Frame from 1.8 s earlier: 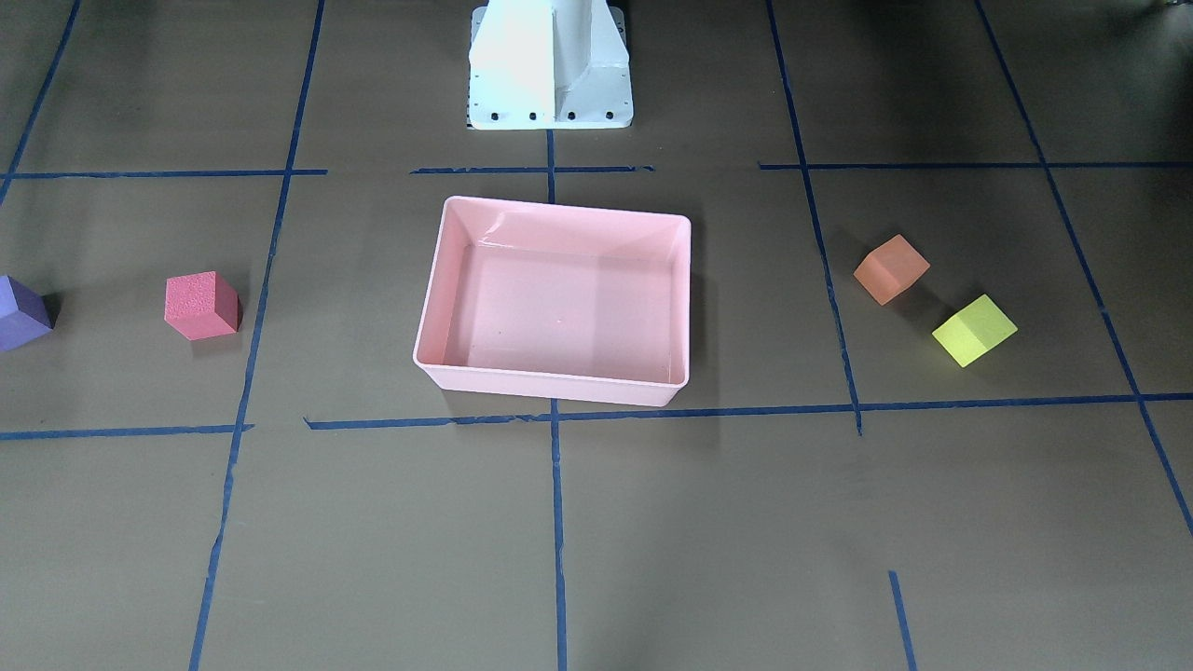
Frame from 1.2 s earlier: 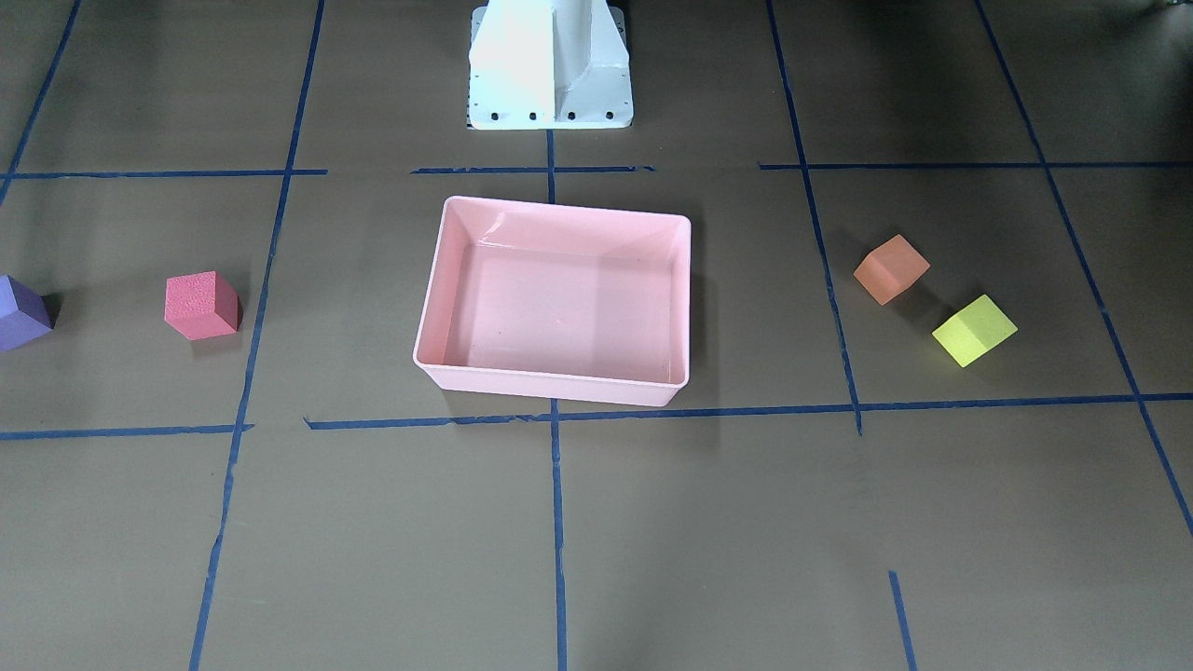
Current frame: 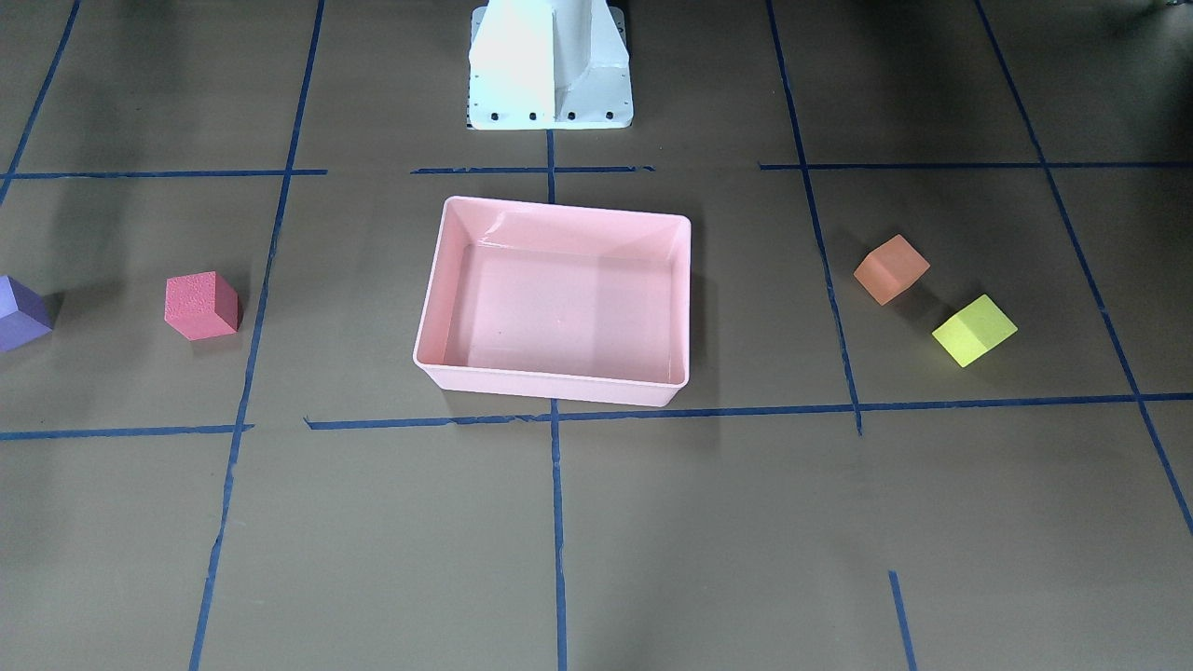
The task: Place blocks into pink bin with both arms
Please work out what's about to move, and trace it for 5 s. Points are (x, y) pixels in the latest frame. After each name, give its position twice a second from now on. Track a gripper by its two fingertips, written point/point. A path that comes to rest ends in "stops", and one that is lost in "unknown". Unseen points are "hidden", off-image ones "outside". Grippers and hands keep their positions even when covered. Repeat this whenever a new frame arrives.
purple block: (19, 313) (19, 313) (19, 313) (20, 318) (68, 313) (210, 290) (352, 267) (432, 270) (483, 286) (533, 302) (533, 302)
robot's left gripper: outside outside outside outside outside outside outside outside outside outside/(1134, 291) (1104, 300)/(1048, 313)
robot's right gripper: outside (8, 299)/outside (26, 297)/outside (43, 300)/outside (45, 306)/outside (114, 288)/(60, 301) (353, 258)/(302, 260) (512, 243)/(464, 237) (538, 237)/(468, 229) (490, 267)/(414, 266) (364, 309)/(279, 320)

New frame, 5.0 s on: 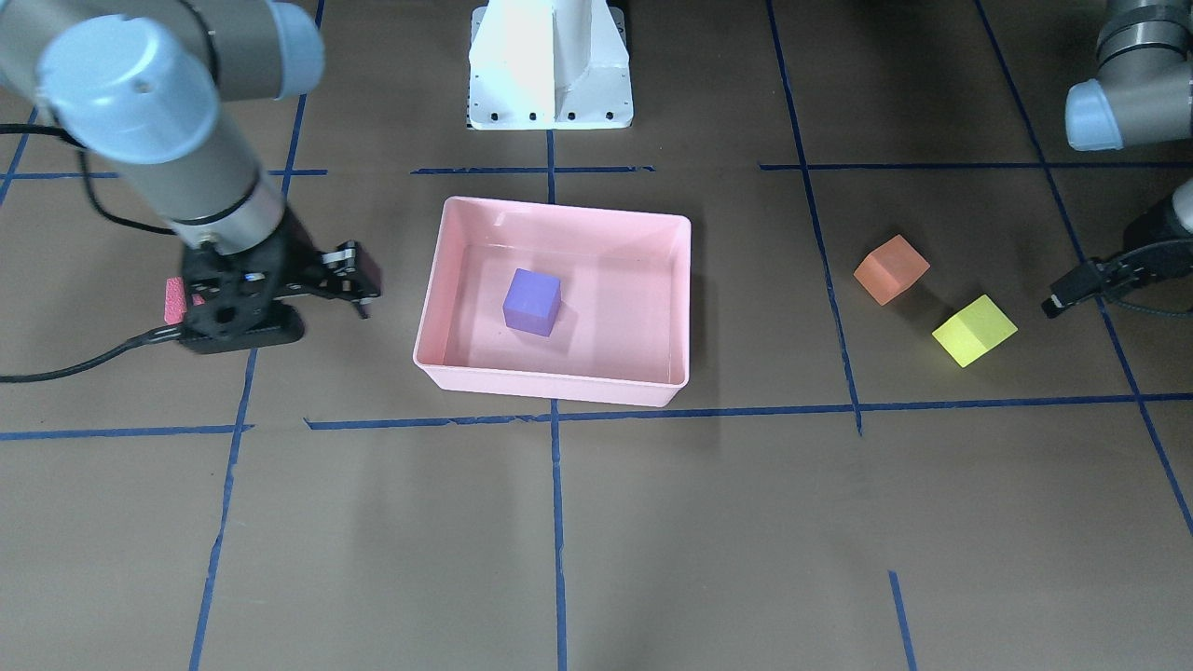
yellow block: (975, 330) (977, 327) (980, 324) (980, 321) (966, 322) (928, 331) (889, 341) (784, 338) (678, 335) (646, 332) (651, 330)
robot's left gripper: (1104, 300)/(1048, 313) (1028, 302)/(979, 324) (1007, 305)/(958, 326) (998, 310)/(949, 332) (995, 312)/(949, 332) (963, 322)/(933, 332) (899, 341)/(864, 344) (768, 303)/(726, 303) (671, 274)/(608, 274) (670, 270)/(598, 270) (670, 267)/(598, 266)
robot's right gripper: (364, 309)/(279, 320) (235, 338)/(141, 361) (216, 342)/(120, 366) (215, 342)/(119, 366) (214, 341)/(118, 365) (210, 340)/(115, 364) (162, 319)/(69, 348) (106, 280)/(15, 308) (100, 280)/(13, 305) (199, 292)/(123, 308) (228, 294)/(156, 306)

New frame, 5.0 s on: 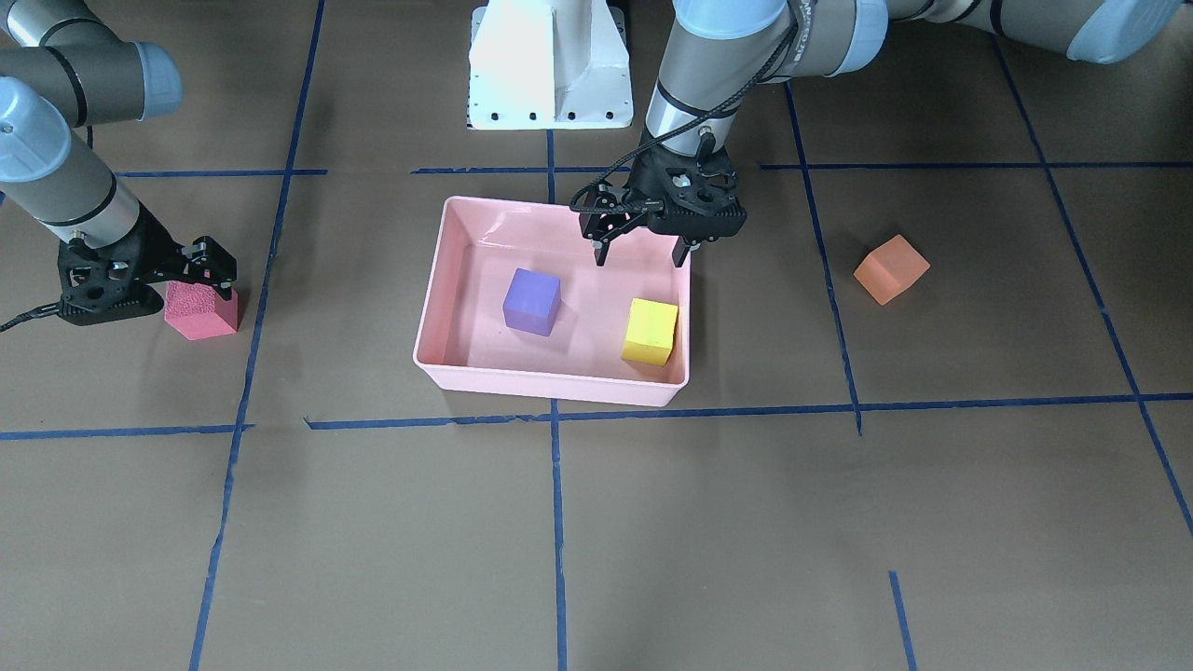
pinkish-red block: (201, 304) (204, 305) (207, 306) (266, 299) (331, 293) (407, 290) (483, 287) stops
robot's left gripper: (670, 267)/(598, 266) (673, 268)/(602, 267) (677, 269)/(606, 269) (722, 275)/(651, 269) (821, 291)/(750, 274) (918, 288)/(849, 265) (953, 274)/(886, 259) (952, 262)/(894, 273) (945, 258)/(892, 278) (927, 254)/(875, 274) (916, 256)/(867, 275)
robot's right gripper: (228, 294)/(156, 306) (238, 299)/(169, 310) (238, 299)/(192, 308) (279, 291)/(232, 300) (372, 281)/(322, 283) (479, 247)/(434, 241) (500, 225)/(433, 213) (470, 210)/(398, 205) (462, 209)/(390, 204) stops

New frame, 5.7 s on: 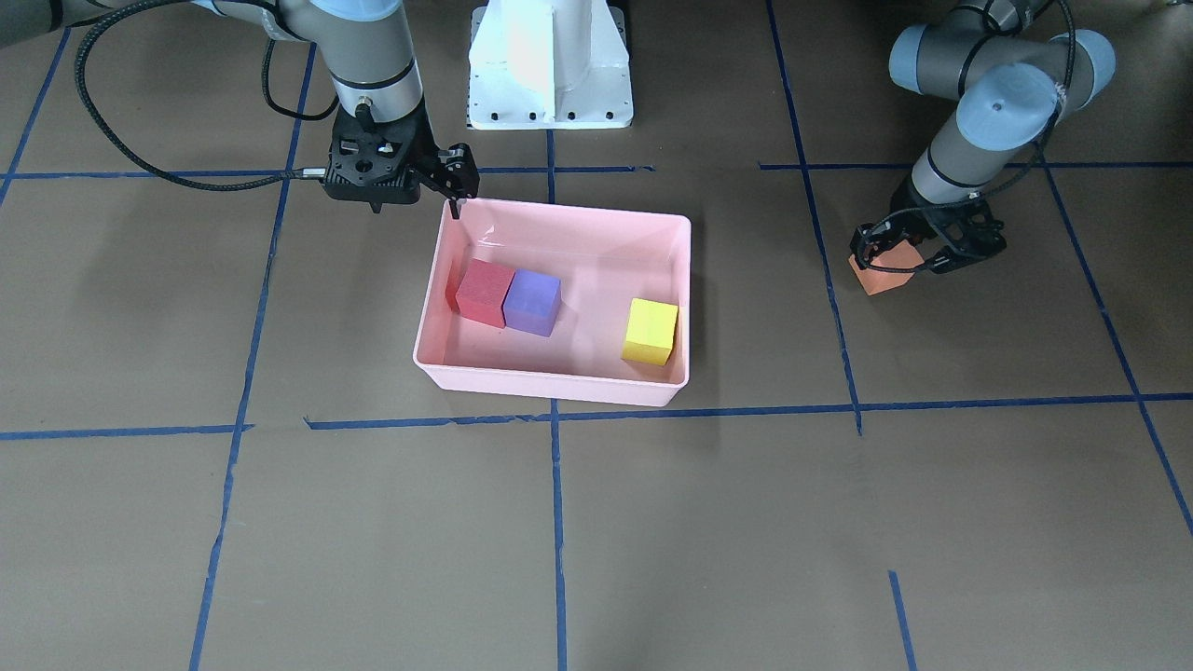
orange block: (885, 263) (798, 258) (710, 253) (655, 275) (618, 309) (593, 332) stops
robot's left gripper: (893, 257)/(859, 268) (835, 266)/(799, 272) (727, 259)/(685, 262) (624, 261)/(577, 260) (622, 273)/(563, 274) (676, 267)/(605, 264) (853, 275)/(774, 261) (1127, 303)/(1038, 278) outside outside outside
robot's right gripper: (454, 212)/(382, 207) (422, 221)/(345, 223) (321, 234)/(238, 245) (274, 239)/(188, 252) (273, 237)/(186, 251) (243, 234)/(155, 249) (74, 215)/outside outside outside outside outside

